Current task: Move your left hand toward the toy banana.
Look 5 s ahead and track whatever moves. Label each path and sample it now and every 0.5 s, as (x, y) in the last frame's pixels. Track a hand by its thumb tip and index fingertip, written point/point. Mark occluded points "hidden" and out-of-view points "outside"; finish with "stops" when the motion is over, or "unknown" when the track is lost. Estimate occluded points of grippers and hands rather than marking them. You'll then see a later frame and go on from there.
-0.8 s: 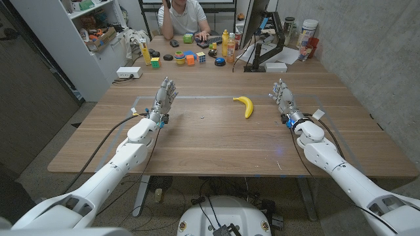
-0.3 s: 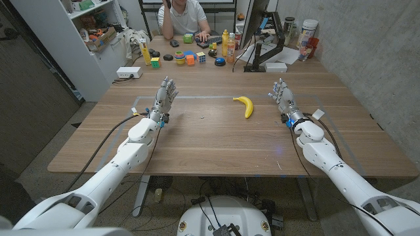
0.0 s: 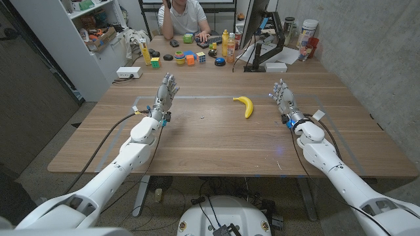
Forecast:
left robot hand: (179, 87)/(169, 73) (184, 77)/(177, 62) (196, 57)/(194, 47) (211, 48)/(206, 38) (225, 46)/(219, 33) (241, 51)/(235, 37) (251, 68)/(247, 53) (254, 85)/(252, 70) (256, 98)/(255, 85) (253, 105)/(253, 92) (254, 105)/(253, 92)

